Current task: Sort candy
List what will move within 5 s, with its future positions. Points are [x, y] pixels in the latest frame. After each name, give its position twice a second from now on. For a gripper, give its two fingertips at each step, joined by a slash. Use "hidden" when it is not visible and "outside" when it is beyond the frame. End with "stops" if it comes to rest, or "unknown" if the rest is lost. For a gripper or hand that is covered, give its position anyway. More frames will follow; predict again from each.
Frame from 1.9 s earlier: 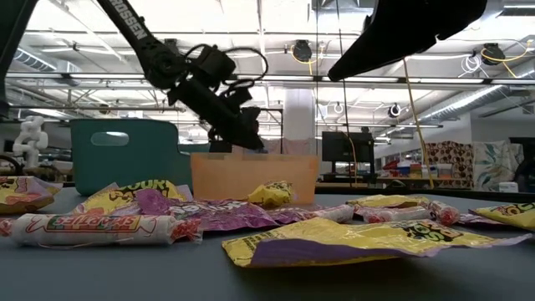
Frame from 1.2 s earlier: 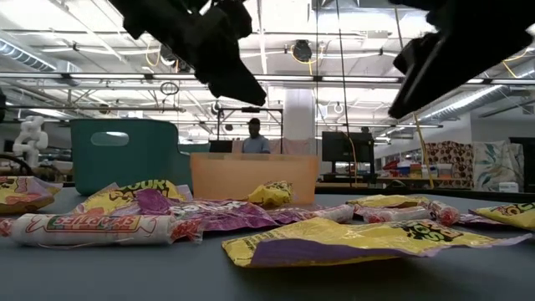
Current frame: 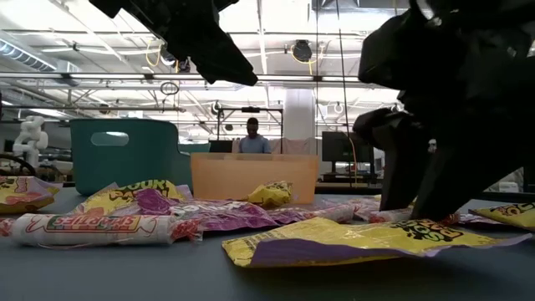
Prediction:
Smarties candy roll: [408, 217] [396, 197] [385, 177] [353, 94] [348, 30] [370, 10] [374, 15] [381, 23] [388, 33] [393, 38] [393, 34]
Smarties candy roll: [441, 212] [448, 212] [454, 212] stops
robot's left gripper: [254, 82]/[248, 71] [254, 82]/[248, 72] [254, 82]/[248, 72] [254, 81]/[249, 71] [254, 81]/[249, 71] [262, 77]/[261, 69] [279, 43]/[280, 34] [277, 42]/[277, 34] [277, 46]/[277, 38] stops
robot's right gripper: [413, 237]/[387, 228] [409, 238]/[401, 236] [397, 185]/[389, 184] [349, 95]/[345, 95] [340, 33]/[338, 34] [364, 16]/[362, 18] [372, 19]/[370, 21] [373, 22]/[371, 25] [385, 39]/[381, 38] [395, 49]/[391, 47] [394, 41]/[389, 41]

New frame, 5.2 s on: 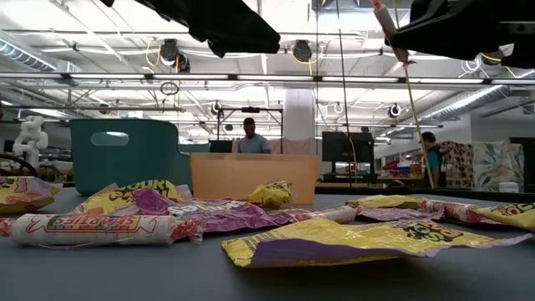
Smarties candy roll: [391, 32] [380, 45] [373, 55] [373, 59] [355, 57] [336, 45] [300, 77] hidden hidden hidden hidden
robot's left gripper: [277, 48]/[277, 40] [277, 49]/[277, 40] [277, 49]/[277, 41] [276, 51]/[275, 43] [262, 22]/[260, 12] [249, 42]/[245, 34] [241, 50]/[238, 40] [201, 57]/[192, 45] [192, 47]/[183, 35] [186, 63]/[176, 54] [172, 71]/[156, 57]
robot's right gripper: [390, 40]/[386, 40] [375, 46]/[374, 47] [370, 52]/[369, 56] [371, 64]/[370, 66] [351, 60]/[352, 62] [328, 43]/[330, 45] [293, 72]/[295, 73] [282, 133]/[284, 132] [282, 147]/[288, 146] [284, 129]/[292, 129] [305, 104]/[307, 107]

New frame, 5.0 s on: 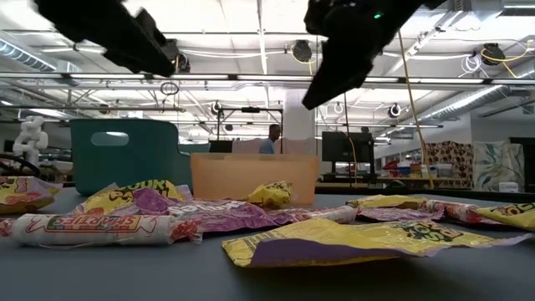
robot's left gripper: [172, 71]/[156, 57] [75, 84]/outside [90, 187]/[19, 180] [110, 205]/[55, 209] [103, 209]/[43, 213] [98, 249]/[36, 268] [84, 259]/[61, 267] [128, 184]/[111, 185] [217, 1]/outside outside outside
robot's right gripper: [305, 104]/[307, 107] [330, 91]/[331, 92] stops

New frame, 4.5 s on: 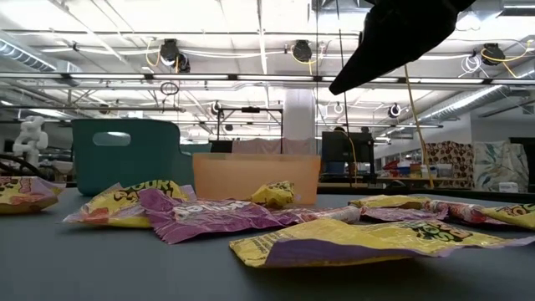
Smarties candy roll: hidden hidden hidden hidden hidden hidden hidden [250, 94] [244, 109] hidden hidden
robot's left gripper: outside outside outside outside outside outside [253, 27]/[257, 28] [253, 89]/[256, 89] [255, 112]/[258, 111] [265, 143]/[268, 143] [258, 152]/[267, 152]
robot's right gripper: [331, 91]/[332, 92] [331, 91]/[332, 92] [331, 91]/[332, 92] [330, 99]/[331, 98] [328, 111]/[329, 109] [324, 106]/[326, 105] [316, 68]/[318, 73] outside stops

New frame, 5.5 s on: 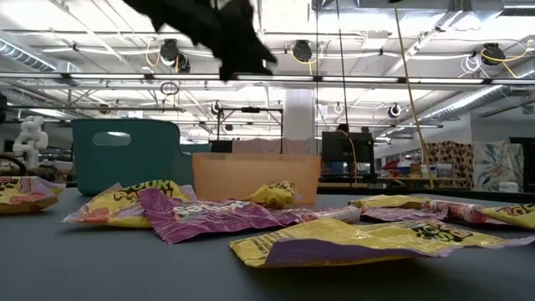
Smarties candy roll: [456, 212] [456, 212] [457, 212] [459, 212] [459, 211] [460, 210] [464, 212] [470, 215] [457, 182] [403, 33] [371, 12]
robot's left gripper: [271, 72]/[274, 61] [236, 13]/outside outside outside outside outside outside outside outside outside [234, 8]/outside
robot's right gripper: outside [493, 42]/[481, 61] [474, 104]/[465, 120] [443, 204]/[449, 201] [457, 217]/[459, 212] [470, 196]/[470, 196] [489, 211]/[488, 206] [503, 231]/[501, 228] [487, 197]/[486, 196] [398, 22]/[398, 23] [367, 17]/[366, 15]

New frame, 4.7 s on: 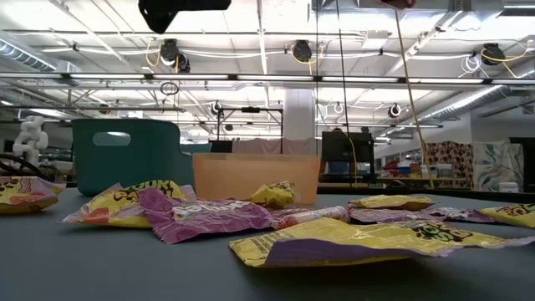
Smarties candy roll: [395, 1] [356, 19] [352, 29] [347, 38] [343, 47] [339, 56] [323, 83] [302, 104] [295, 153] hidden hidden
robot's left gripper: [230, 3]/outside [234, 7]/outside [236, 9]/outside [235, 8]/outside [235, 10]/outside [235, 10]/outside [235, 10]/outside [220, 17]/outside stops
robot's right gripper: outside [361, 25]/[360, 22] [356, 30]/[356, 28] [352, 35]/[354, 36] [343, 56]/[345, 57] [342, 61]/[344, 61] [329, 86]/[331, 85] [302, 105]/[304, 105] [293, 153]/[295, 153] [295, 156]/[302, 155] [307, 78]/[314, 85]

